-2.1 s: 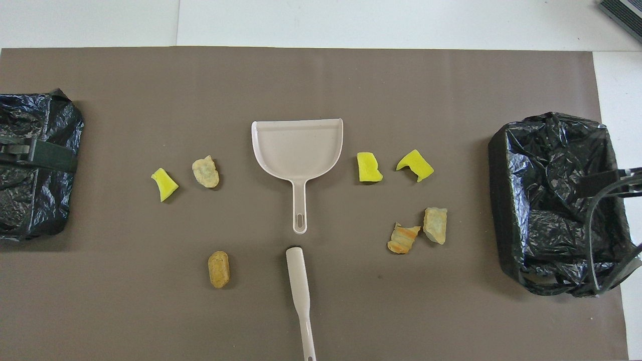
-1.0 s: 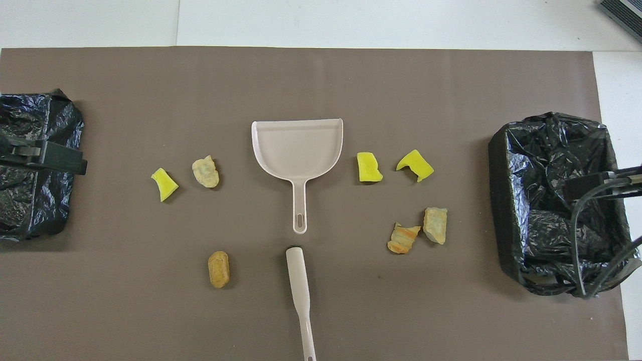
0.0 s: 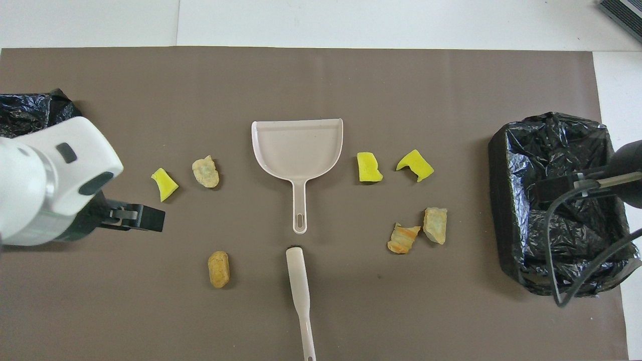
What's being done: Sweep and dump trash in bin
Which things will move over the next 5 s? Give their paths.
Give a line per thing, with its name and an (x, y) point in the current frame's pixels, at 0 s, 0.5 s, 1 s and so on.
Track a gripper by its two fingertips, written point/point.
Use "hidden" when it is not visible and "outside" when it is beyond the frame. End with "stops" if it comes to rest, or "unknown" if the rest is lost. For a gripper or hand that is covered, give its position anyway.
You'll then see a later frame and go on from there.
robot's left gripper: (154, 221)/(94, 216) (269, 292)/(215, 290) (309, 323)/(261, 323) (319, 340)/(276, 340) (322, 339)/(280, 339) (321, 338)/(279, 338) (332, 340)/(292, 339) (330, 341)/(292, 340) (326, 344)/(301, 344) (315, 347)/(304, 347) (304, 351)/(293, 352)
robot's right gripper: (600, 183)/(541, 192) (495, 172)/(442, 180) (399, 176)/(352, 179) (361, 180)/(318, 180) (337, 187)/(296, 186) (329, 192)/(288, 191) (318, 203)/(280, 203) (314, 212)/(277, 214) (314, 214)/(286, 215) (307, 213)/(295, 214) (308, 210)/(295, 213)

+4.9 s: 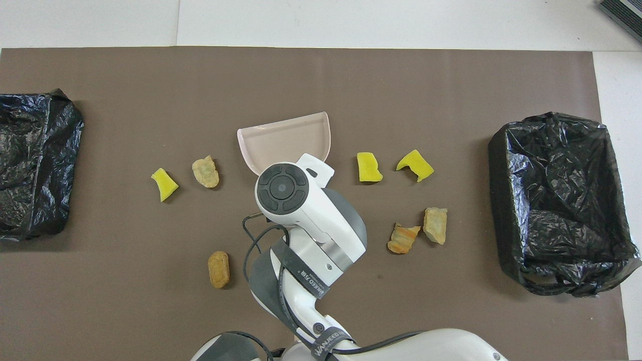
beige dustpan: (289, 155) (280, 154) (274, 159) (271, 168) (275, 178) (282, 189) (284, 191) (286, 191) (287, 192) (288, 198) (288, 215)
beige hand brush: hidden (290, 304) (255, 288) (216, 270) (177, 244) (138, 217) (163, 210) (200, 206) (262, 222) (244, 257) (218, 286)
yellow sponge scrap: (164, 185) (164, 185) (164, 185) (164, 185) (164, 185) (164, 185) (191, 185) (224, 185) (288, 204) (292, 213) (294, 229)
pale pastry piece: (206, 171) (206, 171) (206, 171) (206, 171) (206, 171) (206, 171) (218, 169) (232, 165) (290, 180) (286, 185) (286, 203)
robot's left gripper: (306, 351)/(295, 352) (294, 343)/(282, 342) (259, 326)/(247, 325) (223, 312)/(211, 313) (161, 278)/(149, 279) (135, 252)/(124, 255) (142, 236)/(132, 238) (196, 237)/(186, 238) (265, 258)/(254, 258) (254, 293)/(242, 296) (239, 318)/(228, 325)
robot's right gripper: (308, 211)/(295, 214) (314, 204)/(303, 211) (327, 192)/(317, 201) (332, 193)/(326, 204) (334, 192)/(331, 205) (344, 185)/(343, 198) (350, 184)/(349, 196) (350, 184)/(350, 197) (350, 184)/(350, 197) (352, 187)/(352, 200) (352, 197)/(354, 209)

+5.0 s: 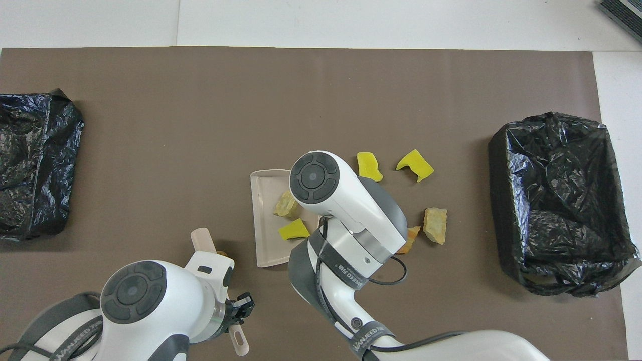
beige dustpan: (288, 216) (290, 225) (290, 227) (289, 227) (287, 225) (288, 214) (300, 192) (331, 170) (384, 161) (463, 159) (543, 176)
beige hand brush: (218, 287) (207, 298) (210, 291) (249, 248) (267, 237) (266, 242) (270, 264) (290, 295) (310, 314) (323, 329) (323, 327)
yellow sponge scrap: (294, 230) (296, 238) (296, 240) (295, 241) (293, 242) (292, 234) (301, 218) (333, 198) (387, 191) (464, 190) (547, 207)
pale pastry piece: (286, 204) (288, 213) (289, 216) (289, 217) (292, 216) (297, 203) (314, 182) (348, 158) (400, 149) (476, 145) (555, 160)
golden-brown oval nugget: (219, 269) (219, 269) (219, 269) hidden (276, 214) (282, 204) (295, 183) (326, 160) (377, 152) (450, 150) (529, 166)
robot's left gripper: (239, 319)/(227, 325) (228, 331)/(217, 339) (238, 316)/(229, 325) (274, 274)/(265, 281) (282, 268)/(271, 272) (279, 274)/(268, 276) (271, 303)/(258, 305) (295, 345)/(282, 346) outside outside outside
robot's right gripper: (352, 197)/(354, 210) (355, 204)/(357, 217) (355, 206)/(357, 219) (354, 207)/(356, 220) (351, 210)/(353, 223) (349, 207)/(349, 220) (364, 191)/(362, 204) (405, 169)/(404, 183) (465, 152)/(465, 166) (550, 147)/(552, 163) (639, 159)/outside

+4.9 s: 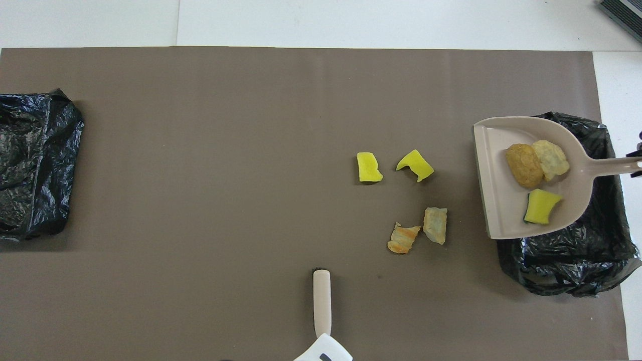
beige dustpan: (538, 175) (584, 178) (605, 182) (625, 191) (638, 198) (637, 201) (624, 196) (636, 194) (633, 188) (635, 185) (641, 179)
beige hand brush: (323, 327) (323, 324) (321, 319) (320, 313) stops
yellow sponge scrap: (542, 207) (584, 211) (605, 213) (625, 220) (636, 225) (626, 225) (607, 219) (617, 214) (615, 209) (618, 207) (607, 200)
pale pastry piece: (550, 159) (595, 163) (616, 166) (633, 173) (634, 183) (604, 190) (558, 196) (544, 199) stops
golden-brown oval nugget: (524, 165) (569, 168) (590, 172) (610, 180) (613, 190) (573, 201) (554, 217) (555, 223) stops
robot's left gripper: outside outside outside (332, 343)/(294, 347) (327, 322)/(288, 326) (310, 305)/(267, 307) (286, 277)/(240, 272) (212, 230)/(161, 220) (147, 194)/(90, 179) (134, 168)/(76, 152) (131, 174)/(74, 157)
robot's right gripper: (630, 156)/(634, 173) outside outside outside outside outside outside outside outside outside outside

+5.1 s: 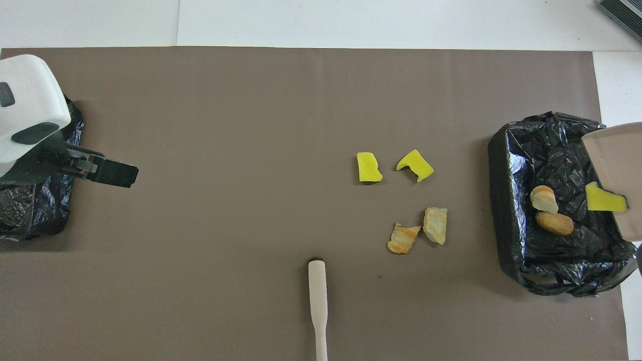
beige dustpan: (641, 178) (641, 179) (598, 178) (482, 166) (413, 141) (380, 125) (335, 125) (305, 135) (300, 138) stops
yellow sponge scrap: (605, 199) (590, 211) hidden hidden (590, 211) stops
robot's left gripper: (131, 174)/(74, 157) (126, 174)/(69, 157) (127, 177)/(70, 160) (126, 179)/(70, 163) (124, 181)/(67, 165) (119, 184)/(62, 169) (115, 187)/(58, 173) (116, 192)/(60, 178) stops
robot's right gripper: outside outside outside (592, 183)/(587, 200) (470, 207)/(456, 215) (396, 193)/(381, 193) (334, 193)/(321, 192) (305, 197)/(292, 196) (302, 201)/(289, 200) (311, 199)/(292, 198) (322, 198)/(284, 197)

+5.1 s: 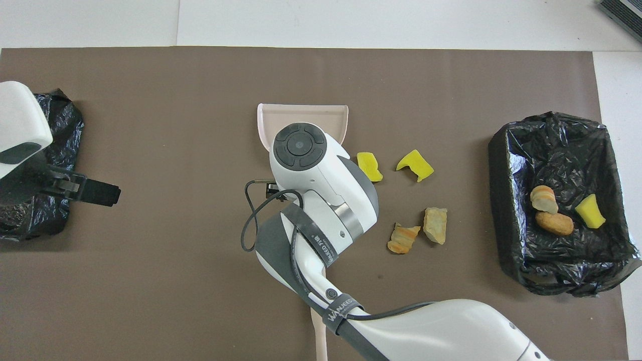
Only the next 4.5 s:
robot's left gripper: (115, 194)/(59, 180) (164, 185)/(112, 169) (230, 170)/(181, 161) (274, 170)/(229, 168) (301, 180)/(260, 179) (308, 186)/(270, 184) (318, 196)/(281, 194) (316, 198)/(289, 196) stops
robot's right gripper: (323, 199)/(284, 198) (335, 227)/(291, 226) (318, 290)/(275, 287) (329, 338)/(286, 334) (333, 352)/(292, 348) (334, 359)/(295, 356) outside outside outside outside

